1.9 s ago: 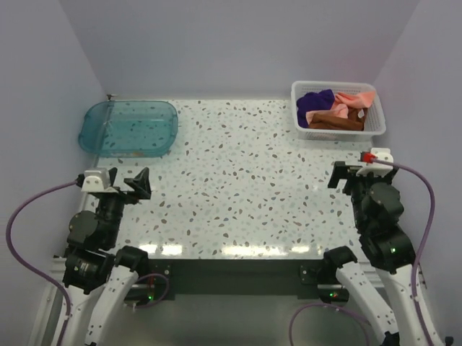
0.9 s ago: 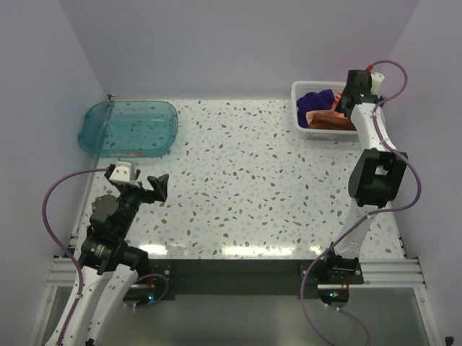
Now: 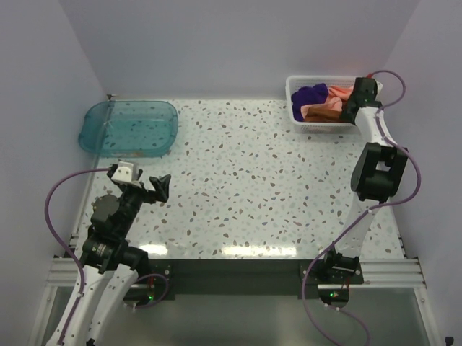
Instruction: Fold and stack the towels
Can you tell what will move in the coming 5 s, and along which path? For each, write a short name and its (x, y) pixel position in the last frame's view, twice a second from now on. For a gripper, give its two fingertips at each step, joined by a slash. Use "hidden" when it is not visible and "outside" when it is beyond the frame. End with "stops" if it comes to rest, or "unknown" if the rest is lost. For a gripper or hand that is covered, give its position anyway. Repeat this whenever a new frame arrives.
brown towel: (334, 113) (334, 113) (338, 111) (331, 101) (285, 120) (233, 180) (226, 199) (224, 205) stops
robot's left gripper: (143, 170)/(170, 174) (144, 169)/(170, 174) (144, 169)/(170, 174) (144, 169)/(170, 174) (144, 169)/(170, 174) (146, 169)/(172, 174) (170, 175)/(192, 178) (210, 158)/(231, 164) (224, 147)/(237, 152) (222, 149)/(234, 154) (231, 150)/(235, 151)
robot's right gripper: (346, 119)/(356, 123) (343, 114)/(354, 118) (347, 118)/(347, 118) (358, 71)/(358, 72) (300, 51)/(300, 51) (230, 208)/(242, 198) (251, 175)/(266, 172) (270, 178)/(284, 180) (265, 177)/(278, 178) (264, 180)/(277, 180) (256, 184)/(268, 183)

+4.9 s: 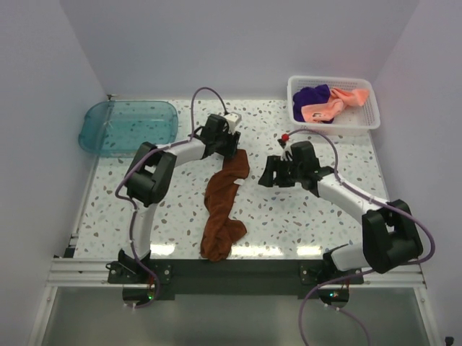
brown towel: (224, 205) (224, 205) (224, 204) (228, 193) (234, 174) (233, 140) (234, 127) (237, 160) (236, 167) (235, 173) (235, 178)
robot's left gripper: (228, 148)/(237, 153) (231, 153)/(231, 153) (229, 145)/(229, 145) (210, 137)/(210, 137) (204, 129)/(204, 129) (192, 73)/(192, 73) (180, 83)/(180, 83) (180, 79)/(180, 79) (197, 86)/(197, 86) (201, 110)/(201, 110) (201, 124)/(201, 124)
robot's right gripper: (259, 182)/(272, 182) (247, 180)/(261, 180) (239, 171)/(245, 171) (256, 152)/(256, 152) (266, 144)/(266, 144) (277, 87)/(277, 87) (285, 92)/(285, 92) (292, 88)/(292, 88) (263, 91)/(263, 91) (257, 113)/(257, 113) (259, 132)/(260, 131)

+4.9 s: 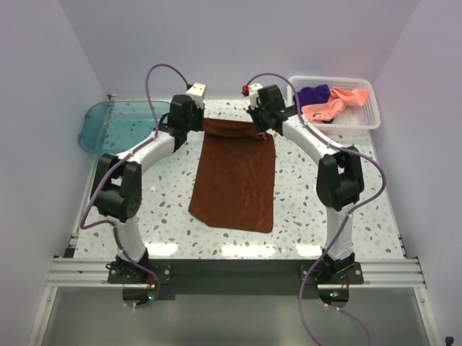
robot's left gripper: (202, 119)/(202, 119) (189, 150)/(199, 151) (182, 156)/(197, 153) (182, 159)/(198, 155) (182, 159)/(198, 155) (182, 157)/(197, 153) (184, 161)/(198, 157) (191, 170)/(200, 167) (195, 168)/(202, 166) (199, 165)/(200, 165) (196, 155)/(197, 155)
robot's right gripper: (259, 125)/(259, 125) (257, 158)/(270, 154) (248, 159)/(256, 160) (248, 158)/(256, 159) (248, 158)/(252, 159) (253, 153)/(253, 153) (268, 162)/(268, 162) (266, 169)/(266, 169) (265, 168)/(265, 168) (265, 168)/(265, 168) (268, 164)/(268, 164)

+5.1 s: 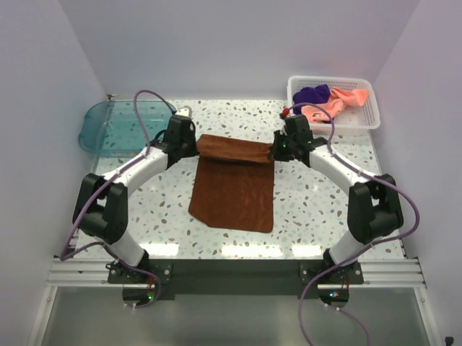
robot's left gripper: (196, 149)/(196, 149) (193, 175)/(194, 175) (178, 193)/(193, 191) (185, 212)/(197, 211) (203, 201)/(208, 201) (192, 200)/(201, 199) (218, 202)/(227, 203) (220, 203)/(227, 205) (220, 203)/(224, 204) (213, 207)/(213, 207) (180, 218)/(183, 218)
robot's right gripper: (269, 157)/(269, 157) (273, 176)/(273, 176) (259, 188)/(270, 186) (254, 201)/(264, 198) (255, 200)/(265, 198) (258, 199)/(268, 197) (261, 199)/(271, 197) (265, 202)/(275, 200) stops

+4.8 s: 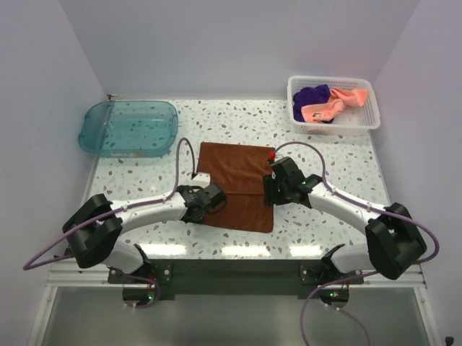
robot's left gripper: (191, 216)/(191, 216) (172, 217)/(190, 217) (187, 198)/(202, 198) (194, 206)/(207, 205) (196, 203)/(210, 201) (200, 194)/(212, 191) (201, 193)/(211, 192) (201, 191)/(212, 190) (199, 191)/(211, 189) (203, 192)/(209, 191) (202, 192)/(208, 191)
robot's right gripper: (265, 201)/(275, 199) (266, 200)/(277, 198) (267, 195)/(272, 196) (259, 205)/(264, 206) (271, 201)/(279, 202) (276, 188)/(283, 190) (274, 186)/(280, 188) (277, 187)/(278, 187) (277, 184)/(278, 184) stops

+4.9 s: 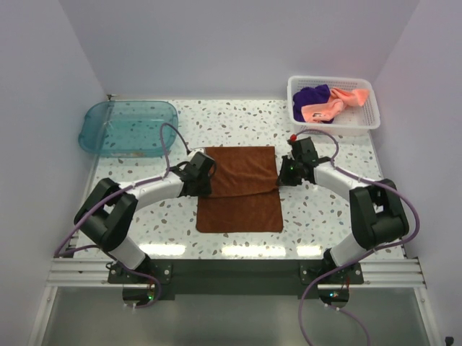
brown towel: (240, 190) (240, 190) (240, 191) (238, 196) (236, 200) (235, 202) (235, 199) (235, 189) (235, 177) stops
robot's left gripper: (202, 191)/(208, 191) (205, 190)/(205, 190) (203, 182)/(203, 182) (195, 195)/(195, 195) (196, 228)/(196, 228) (184, 213)/(201, 212) (199, 186)/(212, 187) (208, 163)/(221, 164) (194, 161)/(214, 161) (184, 191)/(196, 190) (187, 192)/(193, 192)
robot's right gripper: (277, 183)/(278, 183) (277, 182)/(278, 182) (279, 176)/(280, 176) (280, 189)/(282, 189) (285, 226)/(287, 226) (273, 200)/(282, 200) (262, 190)/(268, 190) (256, 174)/(262, 174) (260, 172)/(270, 173) (263, 185)/(274, 185) (264, 187)/(275, 187)

